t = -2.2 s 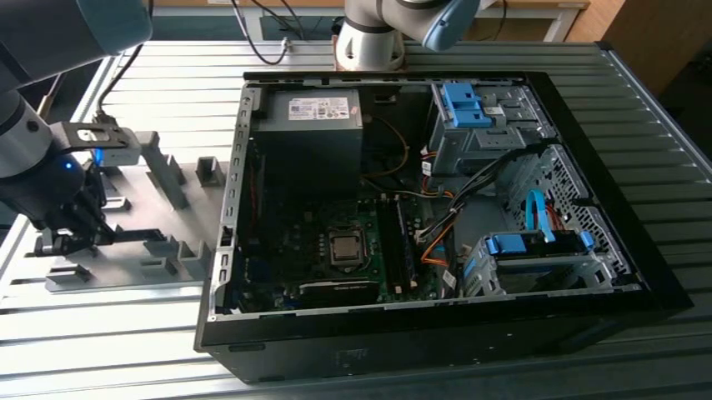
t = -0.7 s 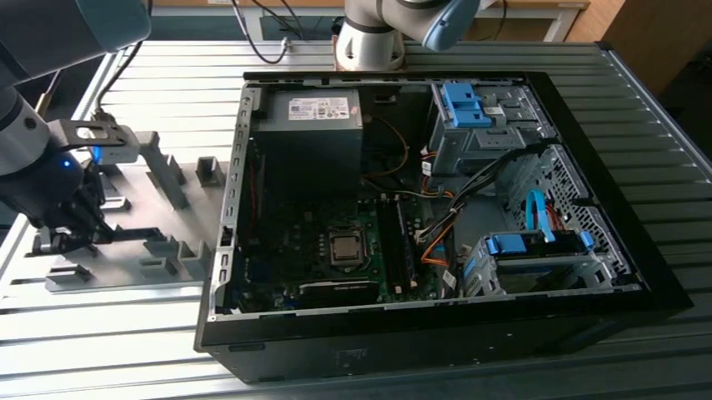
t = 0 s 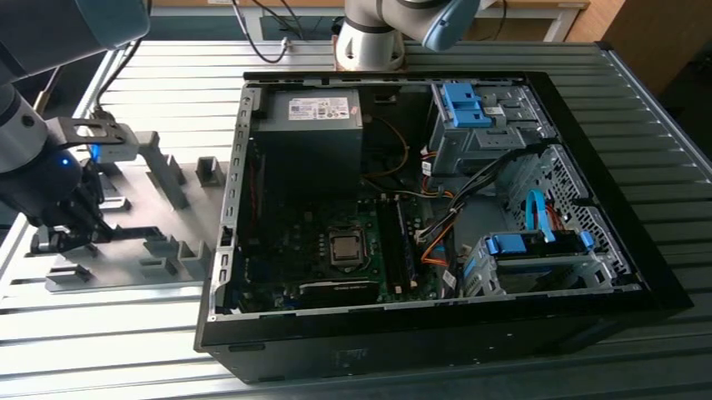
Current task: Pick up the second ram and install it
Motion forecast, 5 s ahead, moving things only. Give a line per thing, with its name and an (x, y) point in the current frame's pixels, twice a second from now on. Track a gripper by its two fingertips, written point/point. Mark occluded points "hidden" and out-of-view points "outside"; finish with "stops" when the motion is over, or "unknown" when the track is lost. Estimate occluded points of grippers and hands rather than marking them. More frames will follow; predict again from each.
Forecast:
green RAM stick: (110, 234) (110, 234) (110, 233) (109, 232) (108, 231) (108, 231) (108, 230) (105, 227) (103, 224) stops
gripper: (101, 248)/(101, 251) (101, 247)/(100, 250) (100, 247)/(99, 250) (100, 246)/(99, 249) (99, 246)/(98, 249) (99, 245)/(98, 248) (98, 244)/(97, 247) (96, 242)/(95, 245) (93, 239)/(92, 242) stops

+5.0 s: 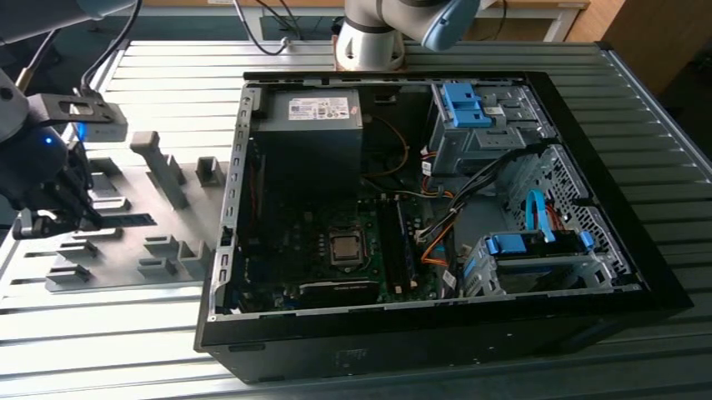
green RAM stick: (100, 222) (99, 221) (97, 219) (96, 218) (94, 216) (92, 215) (91, 213) (89, 211) (88, 210) stops
gripper: (91, 236)/(90, 239) (90, 236)/(89, 239) (88, 234)/(87, 237) (86, 232)/(85, 235) (84, 231)/(83, 234) (83, 230)/(82, 233) (82, 228)/(81, 231) (80, 227)/(79, 230) (79, 226)/(78, 229) stops

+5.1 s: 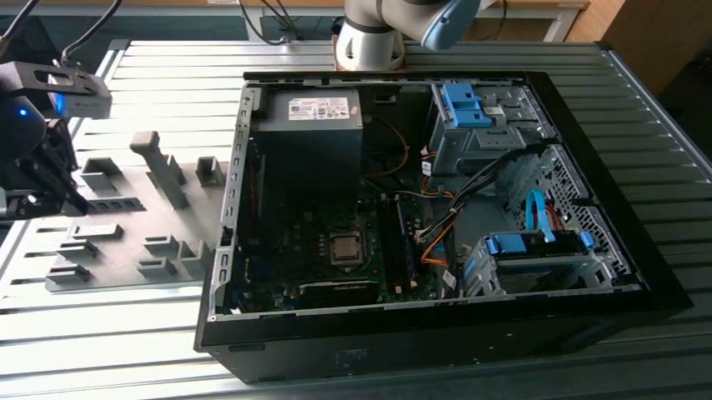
green RAM stick: (85, 207) (83, 205) (81, 203) (80, 202) (79, 201) (78, 200) (77, 199) (76, 198) (75, 197) stops
gripper: (75, 223)/(74, 226) (73, 221)/(72, 224) (72, 219)/(71, 223) (70, 218)/(68, 221) (68, 216)/(67, 219) (67, 215)/(66, 219) (67, 215)/(66, 218) (66, 214)/(65, 217) stops

